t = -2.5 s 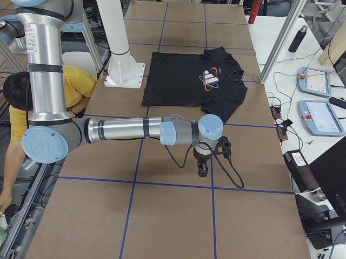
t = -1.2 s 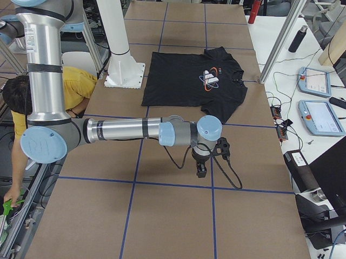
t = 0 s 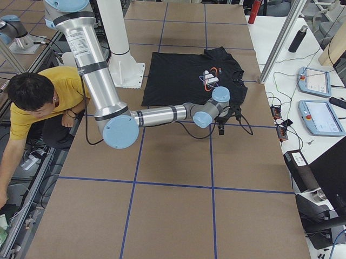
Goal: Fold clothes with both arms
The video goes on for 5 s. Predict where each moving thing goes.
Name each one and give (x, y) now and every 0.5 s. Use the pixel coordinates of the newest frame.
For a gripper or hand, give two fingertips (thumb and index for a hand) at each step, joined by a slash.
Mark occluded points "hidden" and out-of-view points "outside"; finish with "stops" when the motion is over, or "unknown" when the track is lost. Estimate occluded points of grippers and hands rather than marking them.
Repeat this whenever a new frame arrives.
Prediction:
pink plush rabbit: hidden hidden hidden hidden (59, 101) (59, 109) (58, 116) (52, 115) (47, 115) (37, 117) (23, 121)
green-handled reacher tool: hidden hidden (2, 133) (24, 137) (50, 141) (62, 127) (69, 114) stops
hand on the left: (4, 206)/(0, 209) (4, 173)/(0, 177) (19, 124)/(16, 127) (34, 108)/(31, 112) (49, 101)/(46, 106) (51, 90)/(50, 94) (51, 84)/(52, 86) (52, 94)/(51, 98) (52, 105)/(50, 109) (46, 113)/(42, 117) (32, 118)/(28, 121)
hand on the right: (63, 122)/(65, 126) (63, 122)/(65, 126) (52, 118)/(54, 123) (58, 108)/(59, 115) (67, 96)/(69, 106) (67, 103)/(70, 113) (65, 111)/(69, 120) (61, 113)/(63, 122) (56, 115)/(58, 124) (55, 118)/(57, 125) (58, 120)/(60, 126)
robot's left gripper: outside outside outside outside outside outside outside outside (210, 5)/(208, 8) (219, 27)/(217, 30) (223, 38)/(221, 41)
robot's right gripper: (221, 119)/(222, 132) (229, 113)/(229, 126) (226, 115)/(225, 127) (224, 114)/(223, 126) (223, 118)/(223, 121) (222, 109)/(222, 109) (223, 86)/(223, 86) (225, 83)/(225, 84) (226, 75)/(224, 83) (217, 72)/(215, 84) (204, 74)/(202, 87)

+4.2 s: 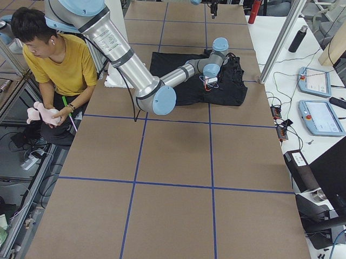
pink plush rabbit: (44, 114) (30, 119) (16, 123) (21, 124) (43, 122) (56, 121) (56, 120) (55, 119) (39, 123) (21, 127) (36, 126)
hand on the left: (52, 111)/(49, 115) (39, 115)/(35, 119) (26, 120)/(21, 123) (28, 120)/(23, 125) (44, 117)/(38, 124) (55, 114)/(48, 123) (53, 113)/(48, 121) (52, 112)/(48, 118) (39, 116)/(35, 120) (26, 120)/(21, 122) (29, 124)/(25, 128)
hand on the right: (54, 117)/(55, 125) (56, 119)/(58, 126) (59, 121)/(61, 127) (60, 120)/(63, 126) (60, 117)/(63, 124) (59, 114)/(62, 121) (57, 113)/(62, 119) (55, 111)/(61, 117) (56, 112)/(60, 120) (57, 114)/(60, 123) (59, 117)/(61, 123)
robot's left gripper: (215, 16)/(212, 19) (222, 34)/(220, 37) (222, 41)/(220, 45) (221, 46)/(220, 48) (223, 47)/(221, 49) (223, 48)/(222, 48) (225, 46)/(225, 46) (217, 60)/(217, 60) (218, 63)/(218, 64) (218, 55)/(218, 56) (206, 45)/(205, 45)
robot's right gripper: (224, 71)/(221, 82) (210, 73)/(207, 86) (202, 76)/(199, 89) (201, 76)/(198, 89) (201, 76)/(198, 89) (201, 76)/(198, 89) (201, 74)/(198, 87) (200, 76)/(197, 89) (201, 78)/(198, 91) (202, 79)/(199, 92) (183, 83)/(177, 95)

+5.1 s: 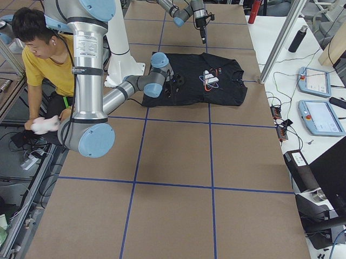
pink plush rabbit: (45, 125) (43, 125) (41, 125) (39, 125) (50, 122) (61, 120) (59, 118) (57, 116) (55, 112) (49, 116) (42, 121)
hand on the left: (34, 124)/(29, 130) (38, 121)/(33, 126) (43, 118)/(37, 122) (48, 116)/(42, 118) (53, 112)/(49, 115) (58, 109)/(56, 112) (56, 110)/(52, 116) (53, 111)/(47, 120) (46, 113)/(38, 122) (41, 114)/(33, 124) (36, 114)/(29, 126)
hand on the right: (59, 117)/(61, 122) outside outside outside outside outside outside (57, 112)/(61, 117) (57, 107)/(62, 112) outside outside
robot's right gripper: (179, 84)/(173, 96) (154, 91)/(146, 102) (146, 96)/(139, 106) (146, 98)/(140, 107) (147, 99)/(141, 107) (146, 100)/(143, 105) (145, 102)/(145, 102) (147, 101)/(142, 107) stops

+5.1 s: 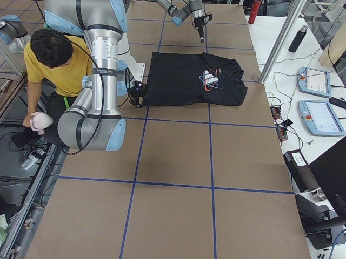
pink plush rabbit: (41, 122) (46, 116) (51, 119) (51, 123) (37, 126) (40, 123) (48, 120) (50, 120) (52, 121) (53, 121) hidden
hand on the left: (35, 114)/(29, 126) (44, 108)/(40, 113) (50, 112)/(45, 117) (50, 116)/(44, 121) (35, 118)/(28, 122) (39, 116)/(33, 119) (48, 114)/(43, 117) (50, 114)/(44, 118) (51, 114)/(46, 118) (52, 115)/(48, 119) outside
robot's left gripper: (203, 43)/(202, 44) (202, 43)/(202, 44) (201, 42)/(202, 43) (186, 46)/(189, 46) (165, 48)/(169, 51) (151, 51)/(154, 55) (150, 52)/(153, 56) (151, 52)/(153, 56) (152, 54)/(153, 54) (153, 49)/(153, 49) (151, 43)/(151, 43)
robot's right gripper: (145, 101)/(141, 107) (144, 104)/(143, 104) (144, 99)/(144, 99) (145, 94)/(145, 95) (146, 93)/(146, 93) (146, 93)/(146, 93) (146, 93)/(146, 93) (146, 93)/(146, 94) (146, 93)/(146, 93) (146, 93)/(146, 93) (143, 89)/(143, 89)

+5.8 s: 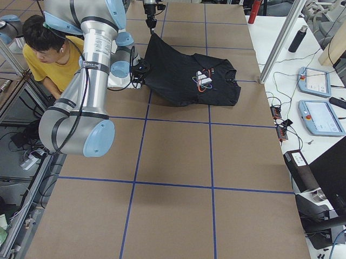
black T-shirt: (188, 76) (195, 77) (203, 79) (207, 80) (210, 80) stops
green-handled reacher tool: hidden hidden (2, 111) (3, 115) (3, 117) (2, 118) (2, 118) (3, 117) (5, 115) (6, 114) (29, 132)
hand on the left: outside outside (3, 107)/(0, 114) (2, 111)/(0, 119) (2, 114)/(0, 122) (2, 113)/(0, 122) (2, 113)/(0, 121) (4, 111)/(3, 119) (11, 109)/(9, 117) (18, 107)/(15, 115) (35, 113)/(31, 118)
robot's left gripper: (155, 35)/(155, 35) (175, 37)/(175, 37) (192, 37)/(192, 37) (207, 40)/(207, 40) (214, 43)/(214, 43) (218, 46)/(218, 46) (219, 48)/(219, 48) (219, 49)/(219, 49) (220, 45)/(223, 46) stops
robot's right gripper: (147, 82)/(146, 82) (170, 77)/(170, 77) (193, 84)/(193, 84) (208, 90)/(208, 90) (216, 93)/(216, 93) (221, 95)/(221, 95) (225, 97)/(225, 97) (229, 98)/(229, 98) (232, 94)/(229, 97) (215, 92)/(209, 99) (196, 94)/(190, 101)

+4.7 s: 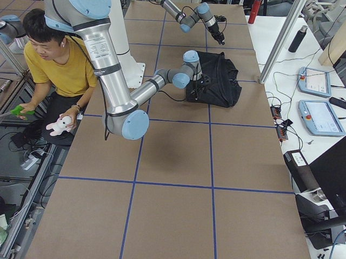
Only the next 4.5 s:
black T-shirt: (212, 79) (212, 79) (212, 79) (212, 79) (210, 80) (195, 85) (181, 91) (172, 94) stops
pink plush rabbit: (61, 126) (61, 126) (60, 126) (59, 126) (58, 126) hidden hidden hidden (57, 121) (53, 105)
green-handled reacher tool: (6, 114) (40, 140) (52, 150) (51, 152) (49, 154) (40, 159) (30, 165) (34, 164) (49, 156) (49, 156)
hand on the left: (20, 106)/(17, 114) (43, 116)/(37, 120) (51, 120)/(44, 122) (50, 120)/(44, 122) (50, 120)/(43, 122) (50, 118)/(43, 120) (50, 117)/(43, 118) (50, 118)/(43, 119) (50, 121)/(43, 123) (51, 122)/(44, 124)
hand on the right: (61, 117)/(68, 126) (61, 117)/(68, 126) (60, 117)/(67, 126) (59, 117)/(66, 127) (58, 117)/(65, 127) outside outside outside (58, 114)/(62, 123) (58, 105)/(51, 115)
robot's left gripper: (220, 44)/(223, 45) (220, 44)/(223, 45) (220, 44)/(223, 45) (220, 44)/(223, 44) (220, 44)/(223, 44) (220, 43)/(223, 43) (216, 43)/(219, 43) (199, 48)/(202, 48) (183, 58)/(185, 59) (180, 61)/(182, 61)
robot's right gripper: (206, 93)/(200, 100) (195, 94)/(189, 102) (195, 96)/(189, 102) (194, 97)/(190, 101) (189, 99)/(189, 99) (158, 101)/(158, 102) (127, 92)/(126, 93) (148, 85)/(140, 92) (169, 71)/(159, 80) (175, 68)/(166, 77)

